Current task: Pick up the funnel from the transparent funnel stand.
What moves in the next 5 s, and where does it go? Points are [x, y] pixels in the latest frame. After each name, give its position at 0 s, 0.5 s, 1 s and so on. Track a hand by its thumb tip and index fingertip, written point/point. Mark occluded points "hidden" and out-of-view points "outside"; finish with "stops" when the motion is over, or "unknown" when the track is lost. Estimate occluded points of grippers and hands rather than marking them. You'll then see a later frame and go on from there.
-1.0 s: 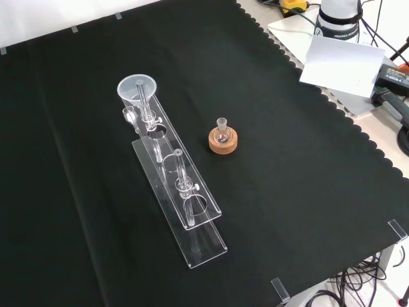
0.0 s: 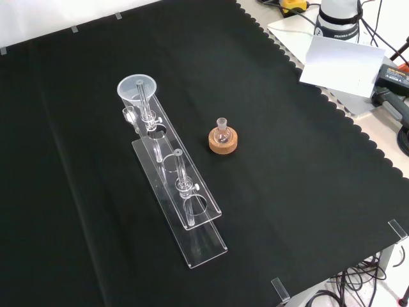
white five-fingered robot hand: outside outside outside [188, 16]/[134, 6] [194, 45]/[129, 34] [196, 58]/[126, 53] [187, 75]/[118, 75] [182, 84]/[115, 88] [177, 90]/[112, 94] [174, 94]/[112, 99] [172, 92]/[110, 97]

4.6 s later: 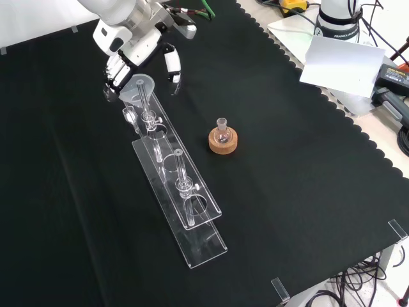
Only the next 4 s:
translucent plastic funnel: [139, 93] [138, 93] [138, 93] [138, 93] [140, 92] [144, 91] [146, 87] [148, 75] [156, 62]
white five-fingered robot hand: [173, 95]/[112, 100] [171, 92]/[109, 96] [169, 91]/[107, 95] [166, 92]/[105, 99] [166, 93]/[109, 101] [167, 94]/[116, 103] [169, 92]/[122, 99] [172, 81]/[123, 83] [180, 68]/[130, 68]

